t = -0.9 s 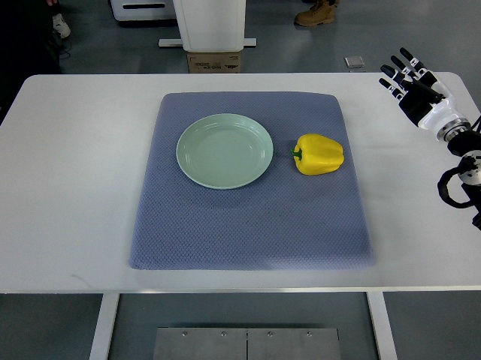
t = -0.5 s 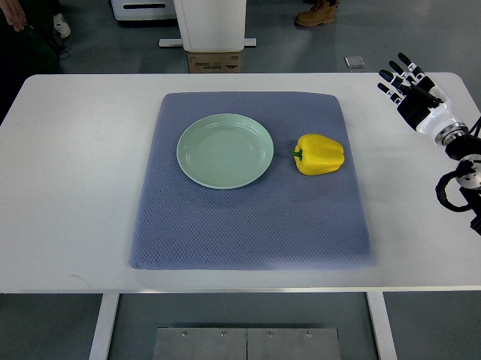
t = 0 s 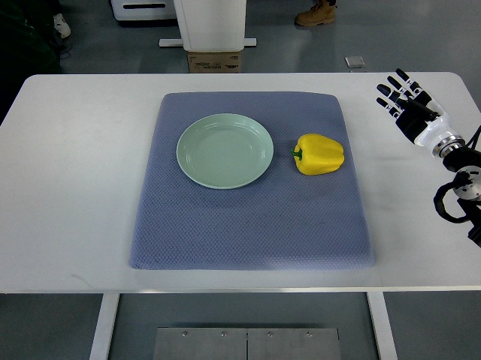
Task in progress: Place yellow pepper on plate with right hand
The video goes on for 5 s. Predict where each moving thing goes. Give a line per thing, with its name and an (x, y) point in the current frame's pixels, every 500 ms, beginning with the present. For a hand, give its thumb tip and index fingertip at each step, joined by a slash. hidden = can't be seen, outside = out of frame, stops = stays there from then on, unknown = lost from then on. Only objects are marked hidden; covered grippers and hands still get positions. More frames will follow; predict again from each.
yellow bell pepper: (319, 155) (319, 155) (319, 155) (319, 154) (316, 151) (313, 148) (300, 145) (240, 144) (223, 148) (228, 151) (228, 151)
five-fingered robot hand: (436, 115)/(398, 70) (422, 107)/(366, 61) (387, 118)/(336, 66) (324, 155)/(308, 92) (315, 159)/(300, 107) (306, 163)/(293, 121) (287, 166)/(275, 132) (227, 166)/(214, 130) (213, 168)/(198, 121) (237, 149)/(234, 95) (271, 113)/(291, 57)

